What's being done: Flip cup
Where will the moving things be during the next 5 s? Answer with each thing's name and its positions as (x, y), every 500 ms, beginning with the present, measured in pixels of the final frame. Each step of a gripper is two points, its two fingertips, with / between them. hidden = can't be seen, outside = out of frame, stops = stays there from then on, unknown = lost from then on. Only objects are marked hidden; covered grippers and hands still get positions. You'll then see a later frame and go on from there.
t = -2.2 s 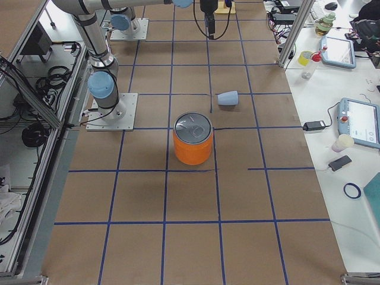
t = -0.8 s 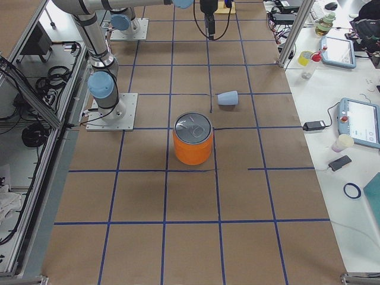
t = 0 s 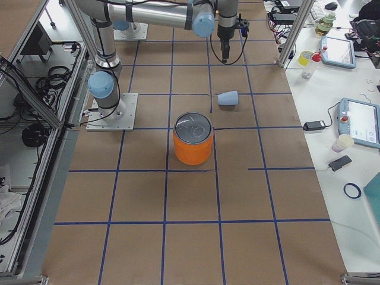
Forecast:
light blue cup: (228, 99) (228, 99) (229, 97) (229, 96) (230, 95) (226, 81) (221, 67) (217, 54) stops
robot's right gripper: (223, 51)/(224, 63) (230, 75)/(231, 87) (229, 90)/(231, 102) (227, 96)/(229, 107) (229, 90)/(231, 100) (225, 68)/(232, 76) (216, 54)/(227, 57) (212, 56)/(223, 55) (210, 58)/(222, 56) (208, 57)/(221, 56) (204, 41)/(218, 40)

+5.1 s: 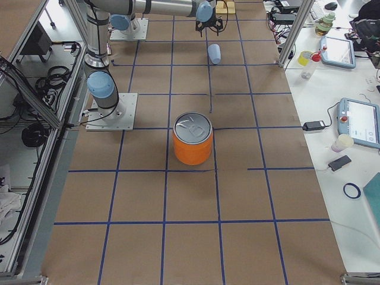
light blue cup: (214, 54) (214, 54) (214, 54) (214, 54) (214, 54) (215, 54) (215, 54) (218, 51) (223, 44) (227, 36) (227, 27)
robot's left gripper: outside outside (209, 17)/(210, 19) (213, 34)/(215, 34) (213, 44)/(216, 42) (213, 50)/(218, 48) (216, 52)/(219, 50) (220, 48)/(220, 48) (228, 39)/(228, 39) (228, 35)/(229, 35) (225, 27)/(225, 27)
robot's right gripper: (202, 37)/(217, 36) (192, 22)/(208, 22) (198, 21)/(213, 24) (200, 22)/(210, 30) (203, 19)/(205, 31) (206, 23)/(207, 35) (206, 29)/(206, 41) stops

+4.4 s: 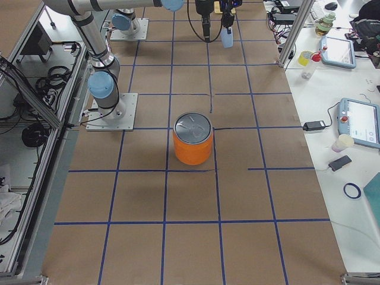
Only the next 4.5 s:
light blue cup: (227, 37) (227, 29) (228, 20) (228, 18) (229, 21) stops
robot's left gripper: (229, 36)/(229, 36) (225, 29)/(225, 29) (226, 19)/(226, 20) (228, 19)/(228, 20) (228, 23)/(228, 24) (228, 20)/(227, 25) (222, 4)/(219, 11) outside outside outside

